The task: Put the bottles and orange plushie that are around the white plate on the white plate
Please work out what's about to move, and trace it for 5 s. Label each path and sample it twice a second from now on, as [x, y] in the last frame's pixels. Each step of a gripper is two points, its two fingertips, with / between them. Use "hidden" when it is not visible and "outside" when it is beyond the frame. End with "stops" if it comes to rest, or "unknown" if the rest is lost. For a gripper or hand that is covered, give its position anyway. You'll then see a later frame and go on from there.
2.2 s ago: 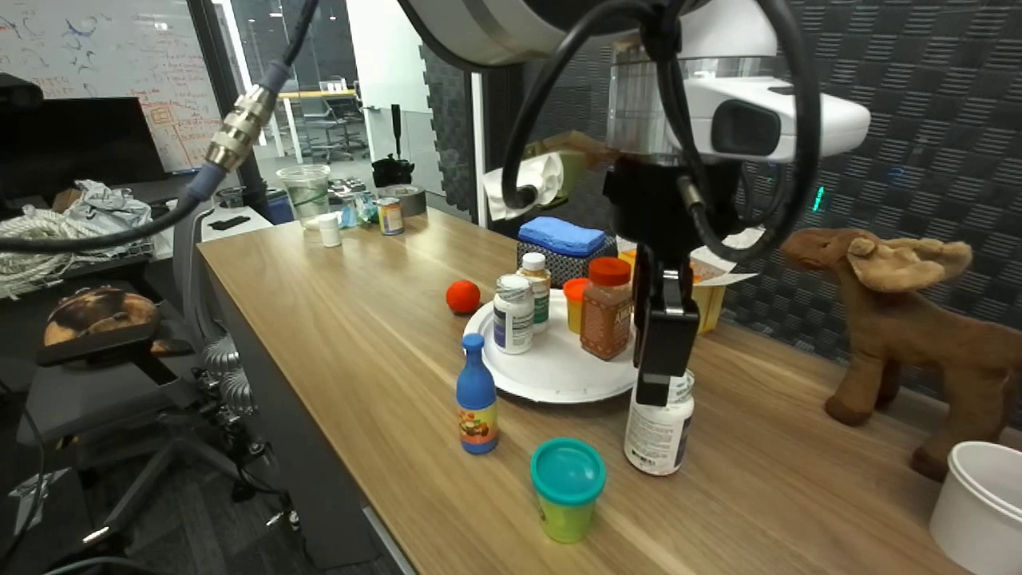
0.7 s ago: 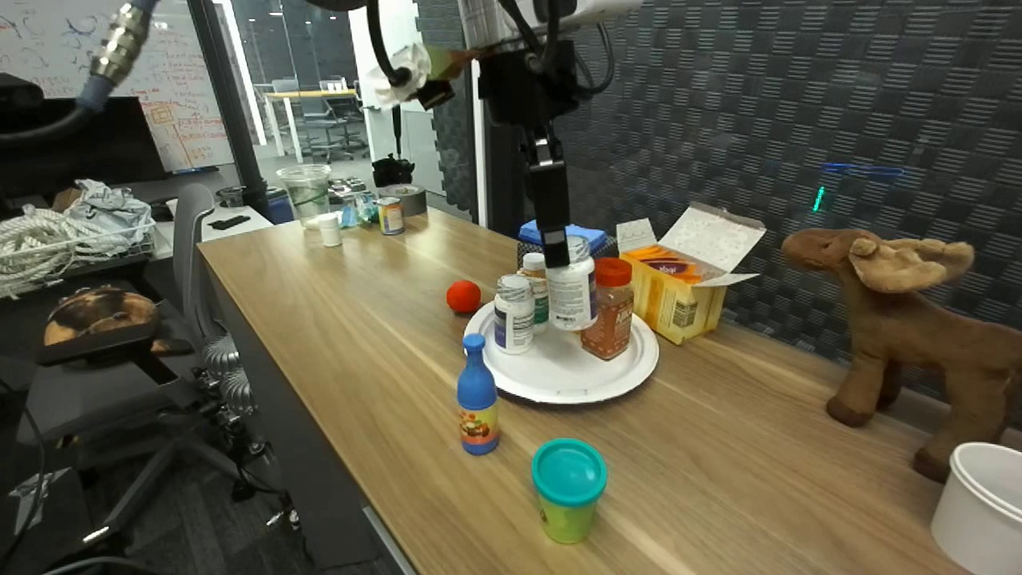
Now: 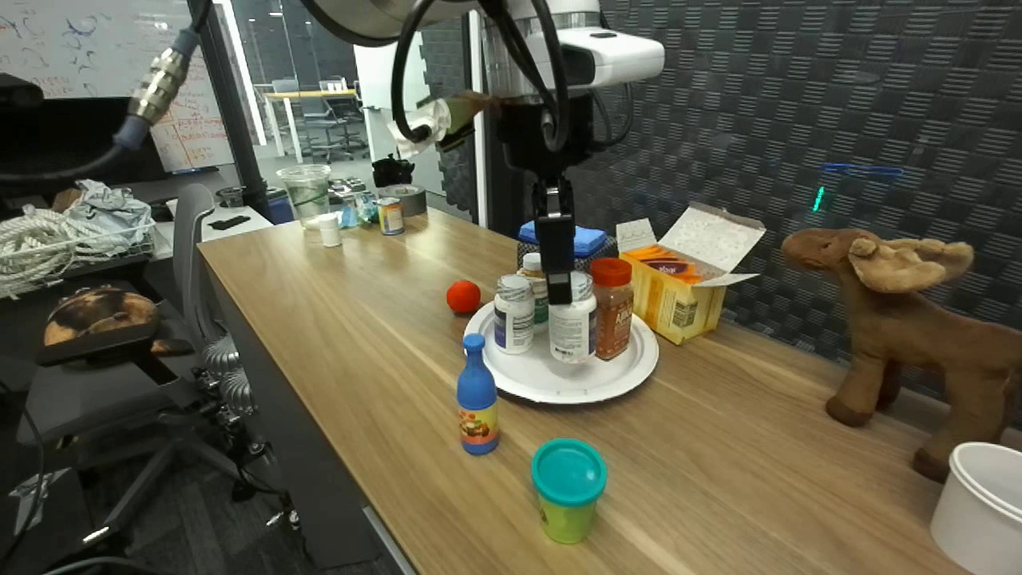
white pill bottle: [572, 318] [575, 329] [589, 342] stops
blue toy bottle: [476, 398] [476, 398] [476, 398] [476, 398] [476, 398] [476, 398] [476, 398] [476, 398] [476, 397] [477, 393] [483, 338]
gripper: [562, 303]/[560, 284] [564, 314]/[563, 293] [581, 329]/[579, 306] [587, 320]/[581, 275] [519, 290]/[519, 242] [436, 335]/[451, 279] [441, 359]/[455, 299] [461, 368]/[469, 306] [483, 379]/[485, 326] [489, 372]/[489, 353] [491, 357]/[492, 344]

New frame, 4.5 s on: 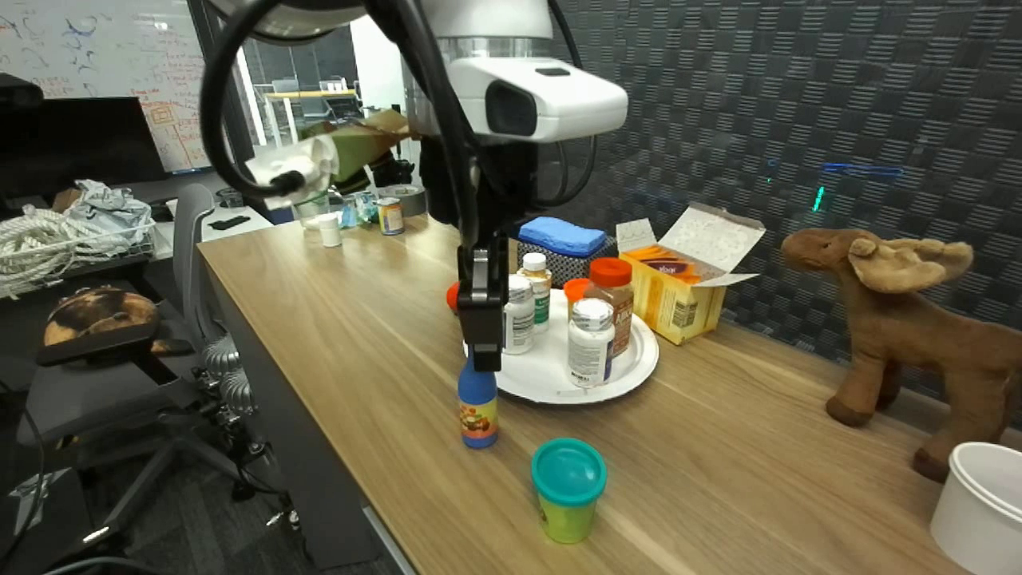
blue toy bottle: [477, 393] [483, 334] [500, 277] [536, 248] [556, 261] [557, 281] [555, 296] [554, 305] stops
gripper: [489, 371]/[489, 355] [491, 351]/[492, 338] [512, 228]/[510, 221] [546, 221]/[543, 216] [573, 227]/[569, 221] [568, 264]/[565, 257] [565, 271]/[562, 263] [567, 283]/[564, 275] [569, 286]/[565, 274] [578, 284]/[565, 251] [586, 266]/[569, 230]

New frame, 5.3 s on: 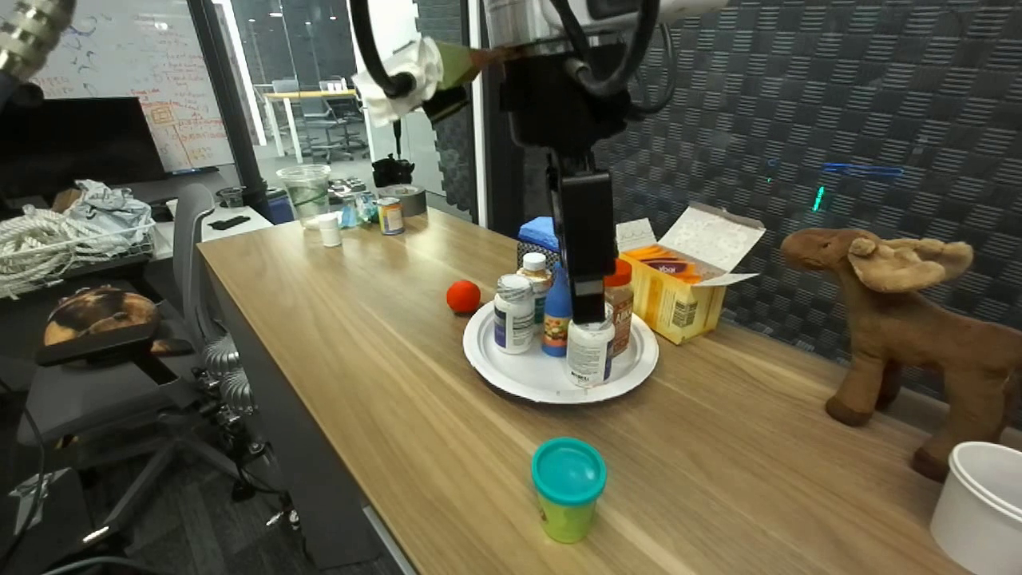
green tub with teal lid: [567, 490] [567, 490] [567, 490] [567, 490] [567, 487] [560, 446] [548, 380] [517, 300] [530, 298] [543, 315] [547, 334]
gripper: [591, 322]/[574, 271] [595, 414]/[582, 341] [578, 483]/[574, 391] [556, 505]/[560, 409] [546, 523]/[553, 431] [554, 516]/[558, 461] [536, 411]/[536, 373] [505, 311]/[502, 289] [527, 311]/[520, 289] [537, 332]/[528, 309] [544, 354]/[532, 329]

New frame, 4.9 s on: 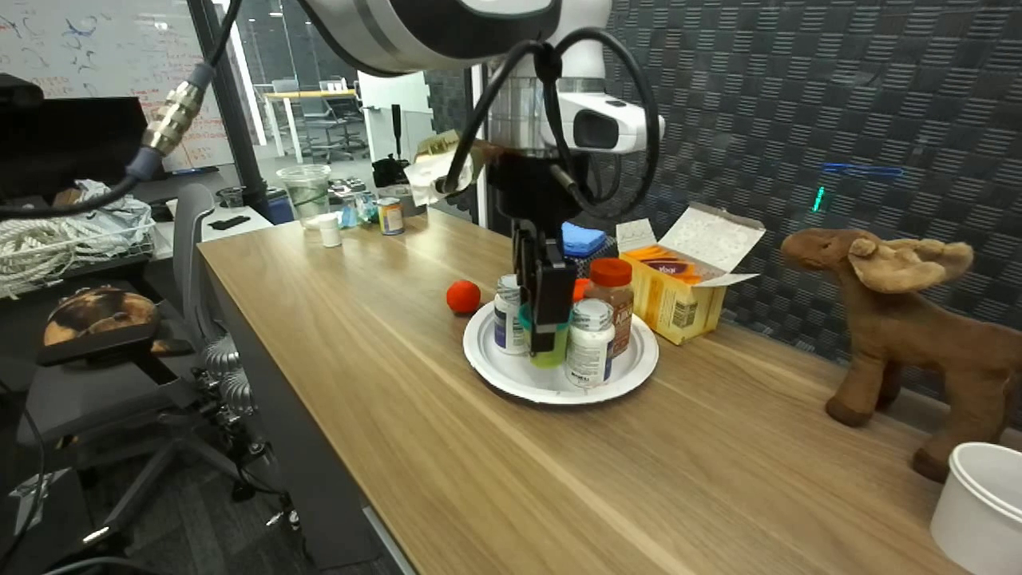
green tub with teal lid: [546, 332] [553, 347] [557, 356] stops
gripper: [542, 351]/[531, 326] [553, 371]/[540, 345] [556, 377]/[544, 351] [560, 375]/[538, 331] [529, 318]/[504, 283] [442, 243]/[439, 221] [437, 280]/[453, 249] [449, 293]/[469, 261] [465, 306]/[484, 275] [465, 314]/[484, 286] [467, 316]/[478, 300]

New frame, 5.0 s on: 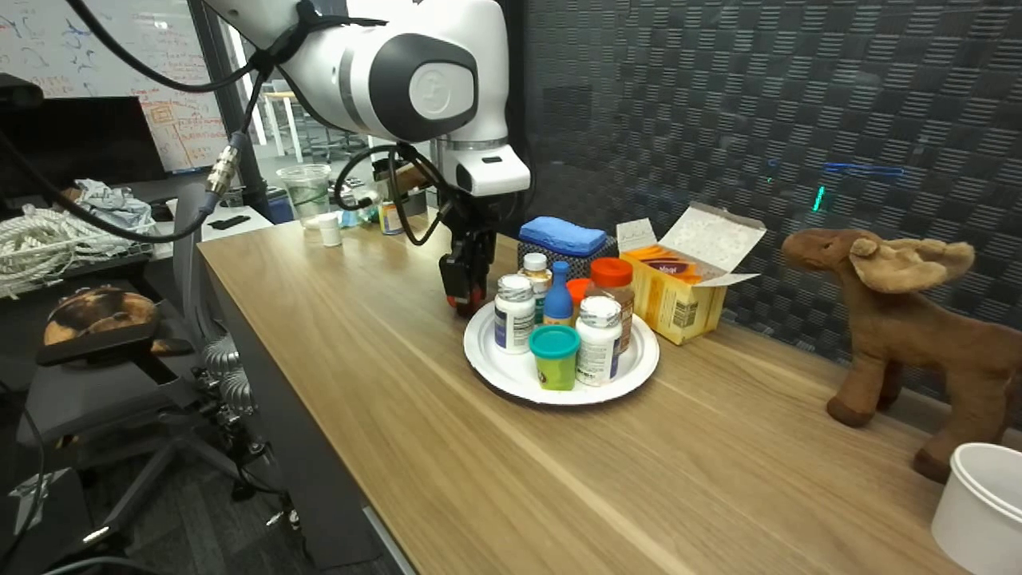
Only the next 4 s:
orange plush fruit: [465, 295] [449, 273] [433, 251] [444, 272] [458, 300] [481, 305] [517, 346] stops
gripper: [467, 316]/[478, 300] [457, 290]/[467, 274] [437, 268]/[449, 251] [455, 297]/[471, 277] [461, 329]/[480, 307] [482, 334]/[501, 311] [489, 332]/[514, 296] [497, 309]/[526, 262] [480, 250]/[506, 205]

